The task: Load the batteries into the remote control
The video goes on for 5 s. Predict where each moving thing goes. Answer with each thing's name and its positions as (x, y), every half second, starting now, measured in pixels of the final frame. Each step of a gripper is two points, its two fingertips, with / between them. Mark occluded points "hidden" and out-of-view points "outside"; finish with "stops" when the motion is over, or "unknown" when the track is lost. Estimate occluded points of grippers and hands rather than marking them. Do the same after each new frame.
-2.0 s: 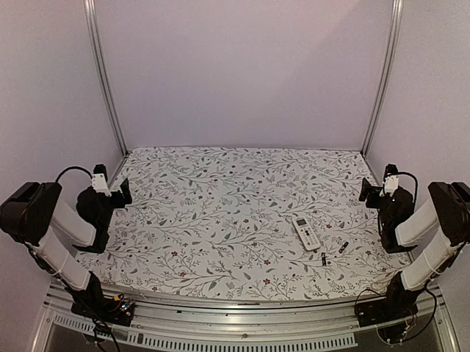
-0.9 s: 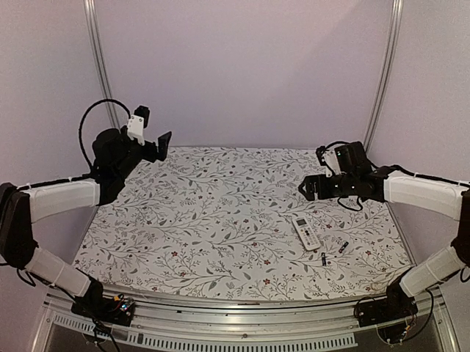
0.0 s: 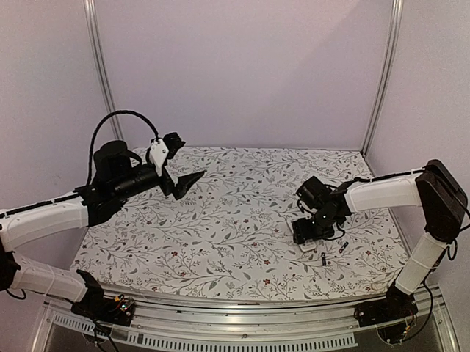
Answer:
white remote control: (303, 235) (290, 226) (255, 219) (234, 221) (236, 209) (237, 195) (235, 186) (235, 179) stops
robot's left gripper: (185, 145)/(204, 174) (196, 155)/(210, 190) (219, 190)/(219, 223) (221, 203)/(220, 218) (221, 210)/(220, 219) (219, 193)/(221, 201) (220, 178)/(221, 184) (219, 183)/(220, 188) (221, 182)/(222, 187) (222, 185)/(223, 190) (222, 183)/(223, 191)
robot's right gripper: (295, 240)/(314, 236) (285, 232)/(297, 229) (248, 219)/(255, 211) (238, 232)/(243, 222) (238, 232)/(244, 222) (246, 214)/(258, 186) (268, 210)/(275, 166) (252, 192)/(248, 163) (249, 180)/(246, 163) (251, 178)/(247, 160) (250, 177)/(247, 164)

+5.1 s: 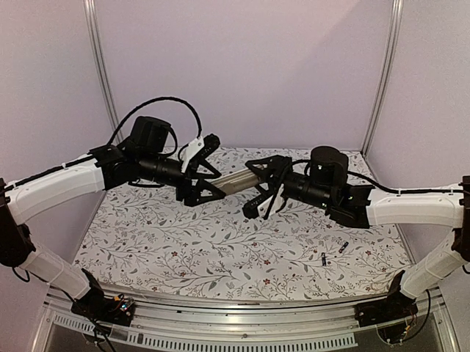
white remote control: (236, 182) (241, 212) (252, 252) (256, 257) stops
grey battery cover: (248, 177) (251, 210) (261, 251) (264, 256) stops
robot's left gripper: (219, 176)/(224, 196) (204, 178)/(213, 208) (206, 200)/(212, 232) (210, 205)/(215, 237) (216, 221)/(218, 251) (230, 243)/(229, 272) (233, 248)/(234, 271) (236, 247)/(238, 268) (238, 252)/(239, 269) stops
robot's right gripper: (250, 179)/(247, 164) (251, 228)/(250, 210) (264, 265)/(264, 251) (268, 267)/(268, 251) (266, 259)/(267, 239) (269, 215)/(279, 211) (272, 241)/(279, 242) (271, 247)/(275, 248) (274, 252)/(277, 252) stops

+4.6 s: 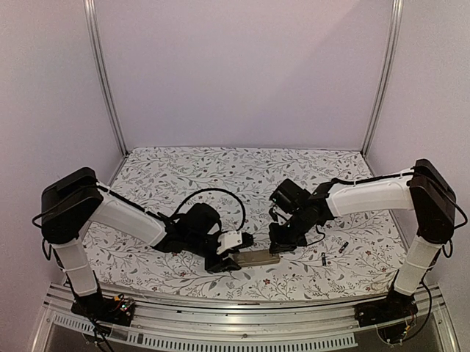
robot's right gripper: (270, 252)/(272, 252) (272, 254)/(274, 254) (271, 255)/(272, 255) (270, 254)/(271, 254) (258, 250)/(258, 250) (277, 252)/(280, 252) (275, 252)/(278, 252) (276, 256)/(278, 255) (277, 255)/(278, 254) (278, 254)/(278, 254) (265, 246)/(265, 246)

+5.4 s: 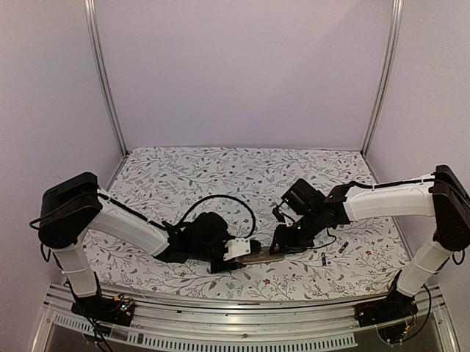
robot's right gripper: (271, 252)/(280, 252) (269, 246)/(277, 247) (269, 248)/(277, 249) (270, 255)/(278, 255) (267, 248)/(274, 248) (271, 246)/(278, 246) (269, 244)/(273, 243) stops

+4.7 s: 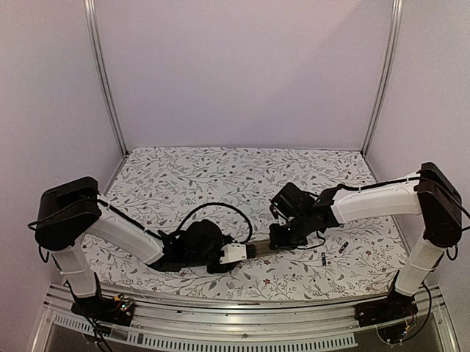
white remote control: (257, 249) (256, 248) (255, 247) (256, 250) (257, 253) (258, 258) (259, 262) stops
grey battery cover: (267, 247) (266, 246) (264, 245) (275, 265) (285, 283) (288, 286) stops
small black battery: (324, 259) (324, 259) (324, 259) (324, 259) (324, 259) (324, 259) (324, 259) (324, 259) (311, 233) (304, 212) (302, 195)
robot's left gripper: (238, 245)/(239, 261) (237, 245)/(239, 260) (236, 244)/(237, 259) (238, 246)/(239, 262) (238, 247)/(239, 262) (241, 251)/(240, 266) (241, 256)/(240, 270) stops
robot's right gripper: (271, 246)/(274, 246) (268, 245)/(273, 244) (263, 246)/(268, 245) (252, 230)/(256, 228) (271, 229)/(279, 227) (308, 235)/(322, 237) (319, 250)/(328, 250) (321, 257)/(327, 257) (310, 246)/(312, 246) (302, 193)/(303, 191) (300, 194)/(300, 192)

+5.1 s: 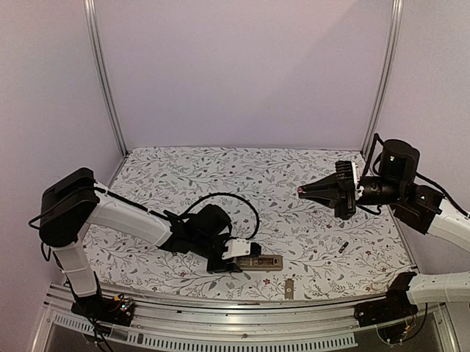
small black battery: (301, 192) (292, 156) (292, 150) (291, 167) (291, 192) (286, 213) (283, 213) (272, 192) (266, 187) stops
robot's left gripper: (240, 255)/(239, 270) (241, 256)/(240, 270) (241, 256)/(240, 270) (241, 256)/(240, 270) (239, 248)/(238, 263) (238, 248)/(238, 263) (237, 248)/(236, 270) (252, 197)/(257, 217) (265, 192)/(269, 205) (271, 196)/(272, 201) (272, 195)/(273, 200)
robot's right gripper: (299, 194)/(299, 191) (290, 154)/(290, 152) (292, 145)/(292, 145) (290, 163)/(291, 162) (289, 198)/(290, 196) (282, 217)/(282, 215) (281, 215)/(282, 214) (271, 192)/(271, 190) (262, 186)/(263, 184) stops

